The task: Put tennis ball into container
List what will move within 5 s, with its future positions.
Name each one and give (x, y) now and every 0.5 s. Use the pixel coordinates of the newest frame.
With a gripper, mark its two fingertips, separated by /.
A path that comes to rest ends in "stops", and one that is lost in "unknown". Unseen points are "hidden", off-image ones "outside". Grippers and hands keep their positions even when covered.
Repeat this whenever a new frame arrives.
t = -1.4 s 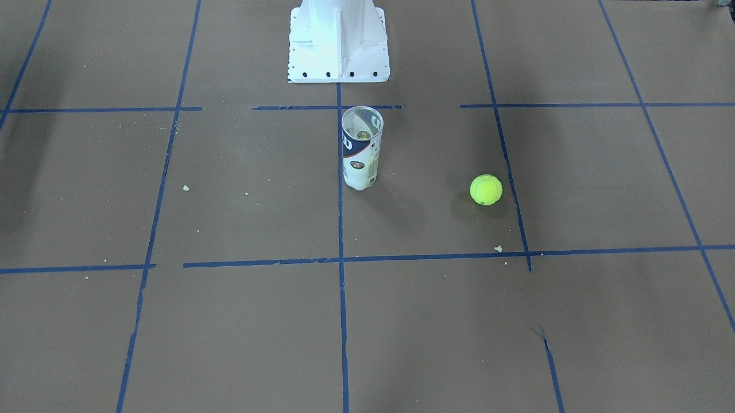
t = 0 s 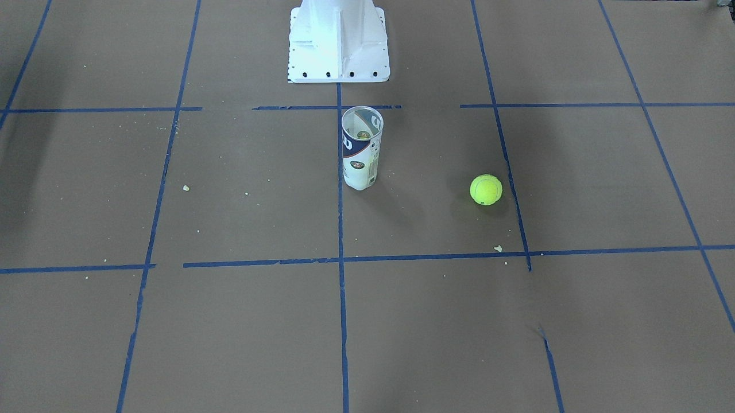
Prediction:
yellow-green tennis ball: (486, 189) (486, 189) (486, 189) (486, 189) (486, 189) (486, 189) (486, 189) (486, 179) (486, 163) (474, 136) (448, 99)
robot's left gripper: outside outside (730, 175)/(679, 170) (599, 183)/(557, 182) (531, 182)/(492, 185) (510, 185)/(473, 189) (506, 193)/(470, 197) (501, 194)/(468, 197) (493, 182)/(467, 184) (496, 143)/(466, 146) (461, 105)/(429, 110)

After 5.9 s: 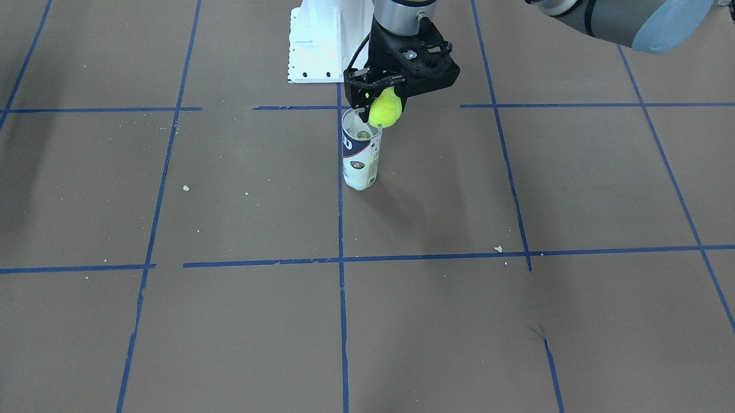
yellow-green tennis ball: (382, 108) (375, 118) (367, 128) (363, 133) stops
robot's left gripper: (391, 114)/(359, 123) (385, 113)/(352, 122) (391, 108)/(345, 120) (400, 107)/(353, 115) (484, 138)/(434, 137) (630, 178)/(576, 173) outside/(696, 184) outside/(732, 159) outside outside outside

